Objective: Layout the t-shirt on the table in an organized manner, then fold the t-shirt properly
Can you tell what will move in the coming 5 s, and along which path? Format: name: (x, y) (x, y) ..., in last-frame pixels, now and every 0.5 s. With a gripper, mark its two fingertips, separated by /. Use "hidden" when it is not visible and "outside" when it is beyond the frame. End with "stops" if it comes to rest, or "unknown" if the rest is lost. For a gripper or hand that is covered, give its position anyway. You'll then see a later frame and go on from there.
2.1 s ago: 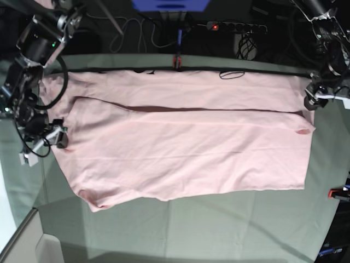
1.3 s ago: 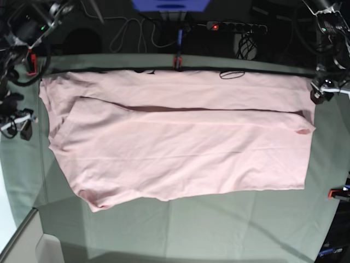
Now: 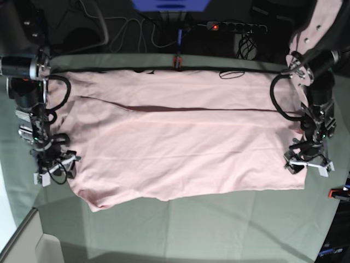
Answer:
robot's left gripper: (305, 160)/(292, 170) (304, 159)/(291, 168) (309, 157)/(296, 165) (318, 150)/(305, 159) (306, 156)/(292, 163) (301, 157)/(300, 157) stops
robot's right gripper: (73, 174)/(61, 172) (78, 174)/(65, 172) (77, 174)/(64, 172) (77, 171)/(65, 169) (77, 171)/(65, 169) (79, 171)/(67, 169) (74, 171)/(73, 171) (69, 175)/(69, 175) (78, 170)/(59, 167) (84, 170)/(65, 169) (79, 169)/(78, 169)

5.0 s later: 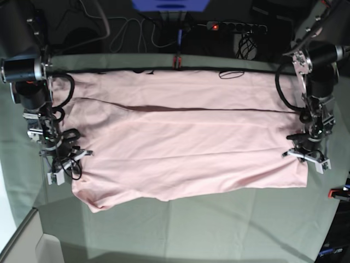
pink t-shirt: (178, 135) (176, 126) (175, 118) (175, 115) stops
robot's left gripper: (300, 156)/(300, 157) (303, 155)/(303, 155) (320, 143)/(319, 143) (316, 128)/(315, 129) (312, 121)/(311, 121) (328, 109)/(317, 118) (338, 108)/(328, 119) (341, 122)/(332, 133) (326, 135)/(316, 145) (319, 133)/(309, 143) (306, 140)/(305, 141)
robot's right gripper: (79, 169)/(78, 169) (70, 176)/(69, 176) (59, 148)/(57, 148) (66, 115)/(65, 115) (52, 125)/(38, 125) (92, 146)/(76, 153) (90, 150)/(74, 156) (81, 151)/(76, 152) (81, 145)/(78, 146) stops

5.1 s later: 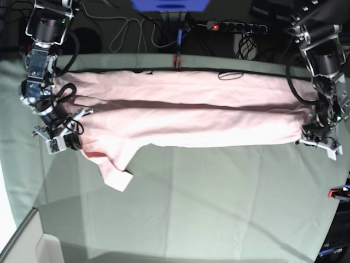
pink t-shirt: (174, 113) (183, 118) (183, 118) (183, 117) (183, 117) (182, 119) (181, 130) (183, 125) (181, 114) (177, 111) (172, 108)
robot's left gripper: (307, 142)/(306, 143) (320, 170)/(319, 171) (320, 170)/(319, 171) (320, 169)/(319, 170) (319, 167)/(318, 167) (319, 167)/(318, 167) (333, 178)/(332, 179) (330, 171)/(329, 172) (334, 140)/(333, 140) (329, 117)/(328, 117) (321, 105)/(320, 106)
robot's right gripper: (80, 145)/(78, 146) (68, 173)/(65, 174) (75, 166)/(67, 168) (91, 147)/(78, 152) (88, 141)/(77, 145) (82, 161)/(82, 161) (56, 195)/(56, 195) (65, 168)/(64, 169) (60, 135)/(59, 135) (66, 114)/(65, 114) (70, 90)/(69, 91)

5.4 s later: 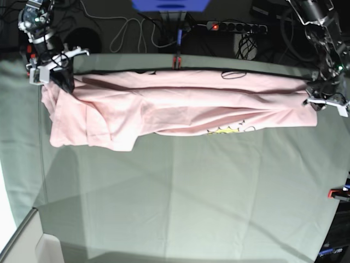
pink t-shirt: (168, 106) (169, 105) (169, 104) (169, 104) (169, 104) (169, 104) (170, 104) (170, 104) (171, 104) (176, 107) (180, 109)
robot's left gripper: (320, 104)/(315, 108) (321, 112)/(316, 117) (323, 110)/(314, 118) (323, 110)/(313, 118) (336, 103)/(321, 117) (339, 104)/(327, 120) (317, 95)/(303, 109) (343, 100)/(331, 116) (334, 96)/(324, 113) (322, 108)/(322, 108) (331, 152)/(331, 153)
robot's right gripper: (71, 88)/(70, 88) (70, 78)/(69, 78) (66, 74)/(65, 74) (65, 74)/(64, 74) (45, 70)/(32, 68) (44, 75)/(32, 72) (76, 106)/(59, 106) (107, 111)/(90, 113) stops

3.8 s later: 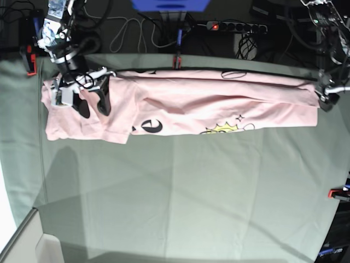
pink t-shirt: (170, 104) (174, 106) (179, 108) (183, 110) (180, 109) (177, 107) (174, 106) stops
robot's left gripper: (336, 92)/(326, 108) (324, 105)/(319, 112) (328, 123)/(328, 123) (324, 177)/(324, 177) (326, 164)/(325, 165) (319, 131)/(318, 131) (305, 106)/(305, 106) (319, 103)/(319, 103) (316, 87)/(316, 87) (317, 94)/(316, 94) (319, 92)/(314, 98)
robot's right gripper: (107, 111)/(90, 113) (105, 110)/(88, 113) (104, 110)/(87, 112) (101, 111)/(84, 114) (100, 111)/(83, 114) (100, 111)/(83, 114) (102, 110)/(85, 113) (102, 111)/(85, 113) (102, 113)/(85, 115) (104, 113)/(87, 117) (104, 114)/(92, 117)

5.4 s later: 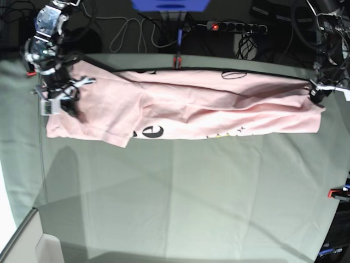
robot's left gripper: (319, 92)/(314, 98) (319, 92)/(314, 99) (320, 92)/(314, 98) (322, 92)/(313, 101) (322, 92)/(313, 102) (322, 92)/(313, 102) (322, 92)/(313, 101) (322, 91)/(313, 101) (323, 91)/(314, 101) (326, 91)/(314, 104) (318, 98)/(309, 106)
robot's right gripper: (77, 112)/(76, 112) (52, 111)/(52, 111) (58, 107)/(58, 106) (51, 99)/(38, 96) (77, 75)/(62, 74) (83, 63)/(69, 63) (75, 65)/(75, 65) (60, 92)/(59, 91) (73, 98)/(73, 97) (63, 97)/(62, 97) (63, 97)/(63, 97)

